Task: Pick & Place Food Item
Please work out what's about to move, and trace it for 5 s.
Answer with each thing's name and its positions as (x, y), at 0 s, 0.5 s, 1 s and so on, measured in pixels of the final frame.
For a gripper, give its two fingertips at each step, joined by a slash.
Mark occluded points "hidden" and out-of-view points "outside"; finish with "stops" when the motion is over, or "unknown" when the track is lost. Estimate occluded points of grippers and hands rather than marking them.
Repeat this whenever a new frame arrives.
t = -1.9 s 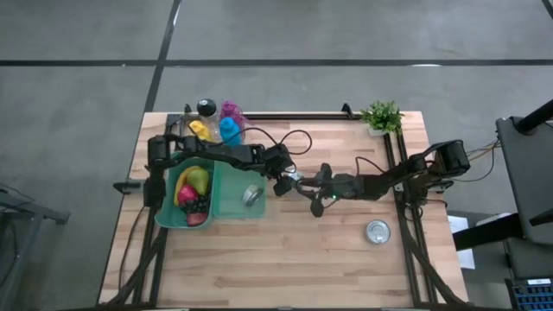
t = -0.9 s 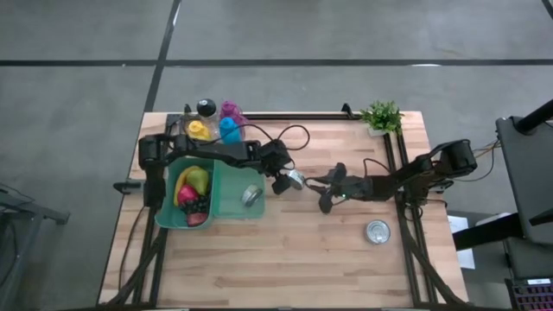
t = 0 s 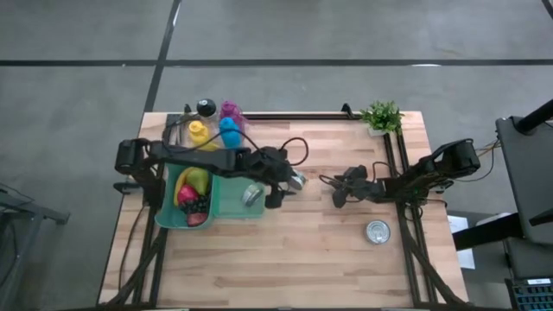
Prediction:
small silver food can: (297, 180) (297, 180) (296, 179) (296, 179) (296, 179) (296, 179) (296, 179) (295, 179) (296, 180) (277, 195) (276, 195)
robot's left gripper: (297, 176)/(295, 194) (299, 173)/(297, 191) (298, 170)/(296, 187) (299, 168)/(297, 186) (302, 164)/(300, 182) (304, 161)/(303, 178) (304, 162)/(302, 178) (298, 170)/(295, 186) (300, 172)/(296, 188) (299, 173)/(295, 188) (303, 170)/(300, 186)
robot's right gripper: (329, 182)/(334, 177) (325, 181)/(330, 176) (315, 176)/(320, 172) (321, 176)/(325, 172) stops

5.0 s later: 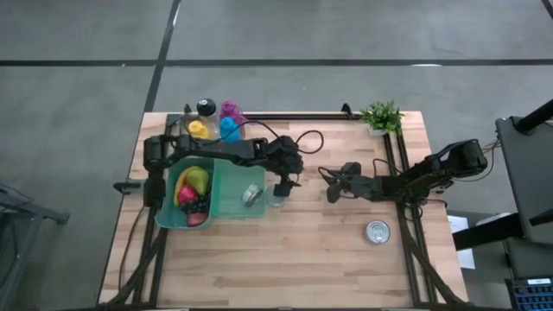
small silver food can: (276, 195) (276, 195) (276, 196) (276, 196) (276, 196) (276, 196) (276, 196) (279, 196) (281, 196) (287, 194) (289, 193)
robot's left gripper: (303, 170)/(300, 186) (302, 166)/(301, 183) (298, 173)/(298, 190) (296, 174)/(292, 191) (294, 175)/(293, 192) (294, 175)/(292, 192) (290, 174)/(289, 191) (286, 177)/(285, 193) (286, 177)/(286, 193) (285, 178)/(286, 193) (280, 181)/(281, 196)
robot's right gripper: (322, 176)/(326, 172) (322, 177)/(327, 173) (320, 176)/(324, 171) (301, 190)/(303, 184) (293, 187)/(294, 180) (295, 186)/(297, 179) (286, 194)/(287, 187) (283, 196)/(284, 189) (289, 197)/(290, 190) (297, 195)/(298, 189) (296, 195)/(298, 188)

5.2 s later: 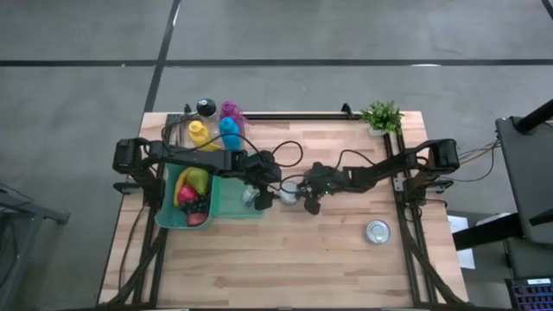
robot's left gripper: (279, 182)/(279, 197) (280, 185)/(281, 200) (279, 184)/(279, 199) (280, 184)/(281, 199) (284, 184)/(285, 198) (290, 181)/(291, 196) (302, 181)/(303, 197) (302, 182)/(303, 197) (299, 182)/(299, 197) (293, 181)/(293, 196) (291, 181)/(292, 197)
robot's right gripper: (296, 194)/(298, 187) (297, 193)/(299, 187) (297, 193)/(299, 186) (297, 193)/(299, 186) (297, 193)/(299, 186) (297, 194)/(299, 187) (305, 193)/(306, 186) (308, 192)/(310, 185) (308, 192)/(310, 185) (320, 188)/(322, 181) (328, 184)/(329, 177)

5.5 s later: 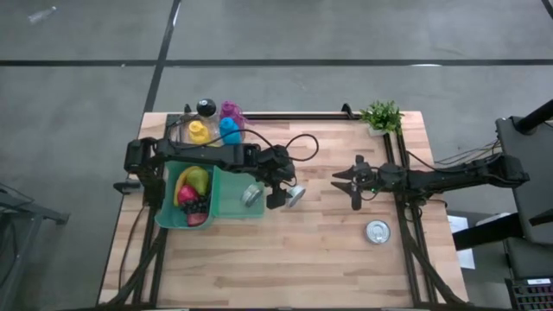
robot's left gripper: (291, 181)/(292, 197) (291, 181)/(292, 197) (291, 181)/(292, 197) (291, 181)/(292, 197) (292, 181)/(292, 197) (292, 179)/(294, 194) (290, 173)/(296, 187) (290, 174)/(298, 187) (290, 182)/(299, 195) stops

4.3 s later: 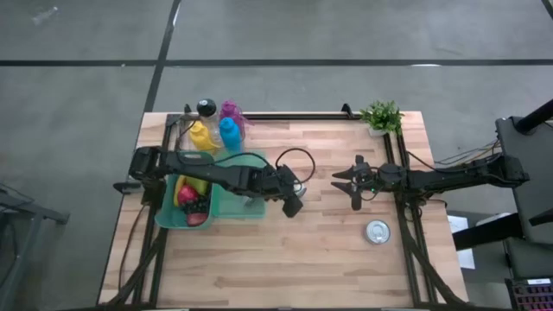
small silver food can: (296, 192) (296, 191) (296, 191) (296, 191) (295, 191) (294, 191) (294, 191) (292, 189) (281, 181) (270, 172) hidden
robot's left gripper: (290, 185)/(299, 198) (291, 187)/(301, 200) (290, 184)/(301, 198) (290, 186)/(301, 200) (291, 188)/(302, 201) (292, 189)/(302, 200) (295, 192)/(299, 197) (295, 192)/(299, 197) (293, 182)/(297, 187) (269, 169)/(274, 175) (239, 168)/(245, 172)

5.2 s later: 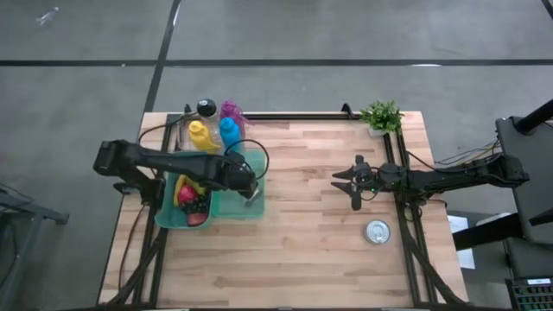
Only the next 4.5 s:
robot's left gripper: (234, 171)/(240, 174) (234, 179)/(240, 182) (236, 183)/(241, 186) (235, 183)/(241, 186) (235, 183)/(242, 186) (236, 184)/(243, 187) (235, 182)/(247, 188) (236, 179)/(248, 185) (246, 169)/(258, 177) (273, 183)/(277, 200)

